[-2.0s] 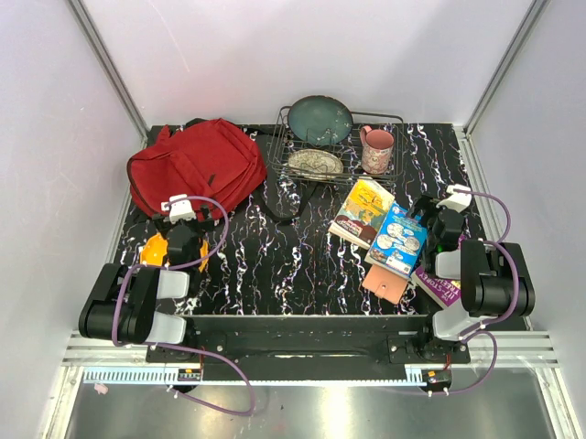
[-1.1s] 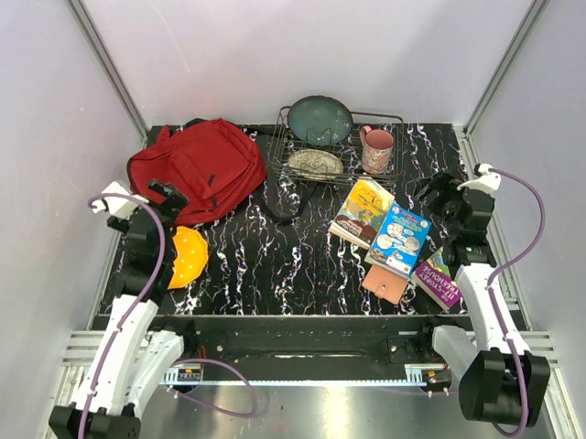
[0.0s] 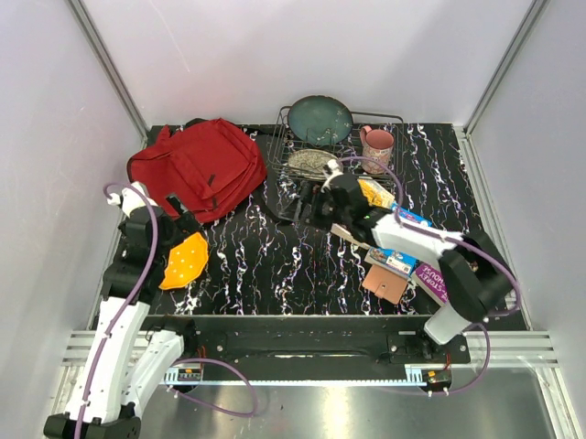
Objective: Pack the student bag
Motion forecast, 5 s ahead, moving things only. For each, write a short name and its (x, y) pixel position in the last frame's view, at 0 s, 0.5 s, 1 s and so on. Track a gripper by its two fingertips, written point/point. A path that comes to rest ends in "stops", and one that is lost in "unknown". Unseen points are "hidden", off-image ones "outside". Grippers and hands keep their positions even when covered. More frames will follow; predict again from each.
red backpack: (196, 170) (196, 170) (196, 170) (193, 171) (184, 172) (191, 171) (255, 189) (279, 210) (281, 211) stops
robot's left gripper: (161, 231)/(191, 214) (157, 236)/(189, 222) (160, 244)/(192, 230) (159, 244)/(190, 230) (154, 244)/(185, 228) (146, 245)/(177, 228) (169, 231)/(200, 226) (228, 243)/(248, 251) (262, 267)/(287, 277) (275, 255)/(298, 269) (286, 265)/(297, 273)
robot's right gripper: (281, 215)/(302, 221) (248, 189)/(265, 196) (235, 184)/(252, 188) (241, 188)/(243, 188) (232, 185)/(232, 185) (223, 152)/(223, 152) (285, 181)/(285, 181) (329, 225)/(329, 225) (332, 227)/(332, 227) stops

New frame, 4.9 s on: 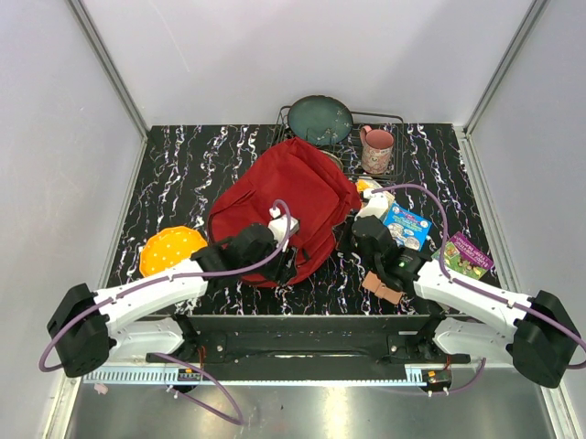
red backpack: (284, 212) (284, 212) (288, 211) (294, 209) (292, 214) (299, 226) (299, 228) (299, 229) (304, 230) (316, 232) (315, 233)
robot's left gripper: (285, 264)/(296, 273) (292, 271)/(293, 272) (283, 264)/(283, 264) (270, 272)/(270, 272) (285, 277)/(285, 277) (308, 283)/(308, 283) (304, 278)/(304, 278) (304, 276)/(304, 276) (303, 278)/(303, 278) (284, 289)/(284, 289) (291, 291)/(291, 291)
robot's right gripper: (335, 228)/(335, 228) (335, 227)/(335, 227) (346, 223)/(346, 223) (345, 215)/(365, 223) (336, 247)/(350, 258) (314, 261)/(326, 275) (336, 249)/(347, 260) (319, 277)/(331, 291) (322, 272)/(322, 272) (359, 263)/(359, 263) (350, 251)/(360, 261)

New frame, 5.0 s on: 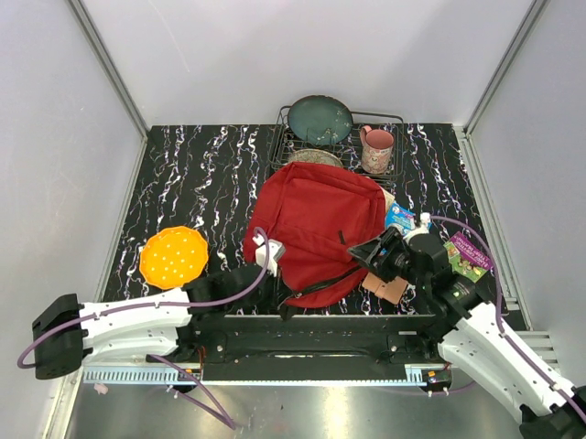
red backpack: (315, 233) (314, 235) (314, 235) (335, 236) (337, 240) (337, 241) (338, 241) (338, 241) (338, 241) (340, 242) (347, 243)
robot's left gripper: (292, 291)/(292, 291) (302, 287)/(302, 287) (303, 285)/(303, 285) (289, 283)/(289, 283) (291, 289)/(291, 289) (306, 285)/(306, 285) (311, 285)/(311, 285) (310, 282)/(310, 282) stops
robot's right gripper: (349, 251)/(359, 261) (325, 276)/(343, 292) (324, 280)/(324, 280) (360, 258)/(360, 258) (363, 251)/(388, 264) (349, 267)/(371, 284) (348, 271)/(375, 284) (353, 264)/(368, 283) (313, 294)/(330, 315) (332, 286)/(345, 302) (362, 288)/(362, 288)

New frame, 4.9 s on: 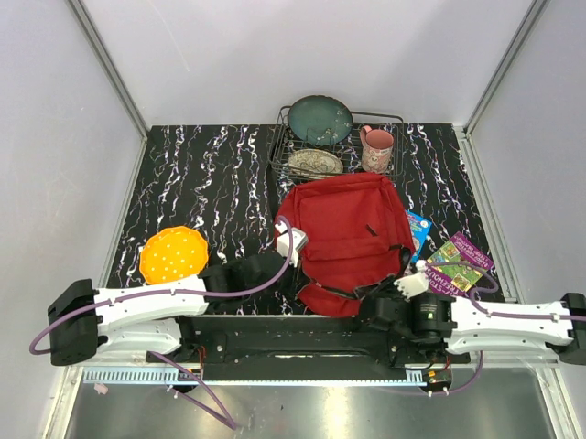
red backpack: (344, 242) (364, 246) (357, 250) (360, 249) (363, 247) (362, 247) (356, 245) (330, 258) (297, 267) (280, 256) (277, 252)
robot's left gripper: (309, 279)/(309, 279) (311, 292)/(311, 292) (316, 291)/(316, 291) (322, 291)/(322, 291) (318, 291)/(318, 291) (305, 273)/(305, 273) (271, 257)/(298, 263) (232, 243)/(264, 245) (224, 245)/(256, 246) (216, 247)/(248, 246) (224, 247)/(257, 247)
robot's right gripper: (356, 290)/(356, 290) (390, 283)/(390, 283) (363, 278)/(384, 294) (342, 292)/(352, 303) (362, 294)/(362, 294) (367, 294)/(367, 294) (351, 289)/(351, 289) (305, 295)/(305, 295) (269, 313)/(269, 313) (266, 283)/(268, 282) (286, 269)/(308, 266)

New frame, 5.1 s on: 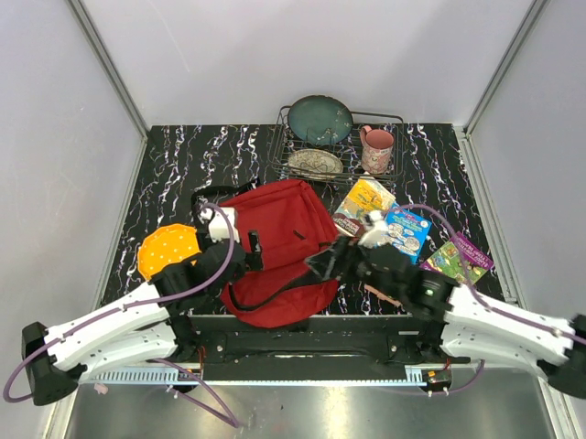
red backpack: (277, 252) (275, 253) (271, 250) (266, 246) (264, 243) stops
robot's left gripper: (227, 247)/(259, 247) (256, 250)/(286, 258) (273, 250)/(299, 266) (281, 263)/(304, 281) (279, 253)/(294, 260) (276, 241)/(295, 249) (298, 191)/(329, 203) (346, 212)/(371, 227) (389, 204)/(408, 219) (403, 227)/(420, 237) (425, 243)/(442, 254)
robot's right gripper: (307, 260)/(327, 260) (343, 278)/(361, 290) (327, 274)/(344, 287) (311, 262)/(324, 271) (311, 248)/(318, 252) (337, 229)/(361, 240) (391, 221)/(415, 242) (442, 246)/(457, 275) (462, 264)/(472, 294) (469, 271)/(472, 301) (455, 251)/(461, 279)

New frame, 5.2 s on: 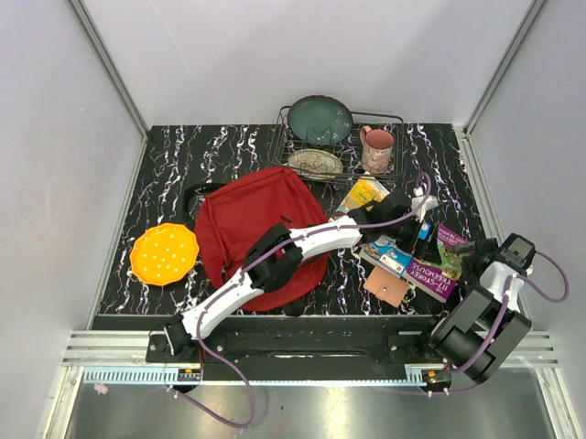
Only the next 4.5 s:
purple Treehouse book: (439, 262) (439, 262) (438, 262) (437, 260) (434, 259) (425, 252) (404, 212) (372, 206) (362, 235) (357, 248)
pink wallet: (386, 285) (386, 285) (385, 285) (385, 286) (384, 288) (378, 292) stops
robot's left gripper: (421, 251)/(439, 260) (407, 244)/(430, 254) (417, 252)/(437, 261) (422, 257)/(430, 259) (429, 268)/(429, 268) (419, 263)/(419, 263) (409, 219)/(409, 219) (374, 214)/(374, 214) (355, 255)/(358, 256) (332, 252)/(357, 257)
robot's right gripper: (452, 252)/(458, 279) (449, 251)/(456, 278) (450, 250)/(457, 277) (448, 254)/(456, 281) (446, 250)/(454, 275) (451, 244)/(459, 273) (440, 230)/(442, 256) (431, 208)/(430, 229) (396, 220)/(399, 243) (389, 234)/(397, 257)

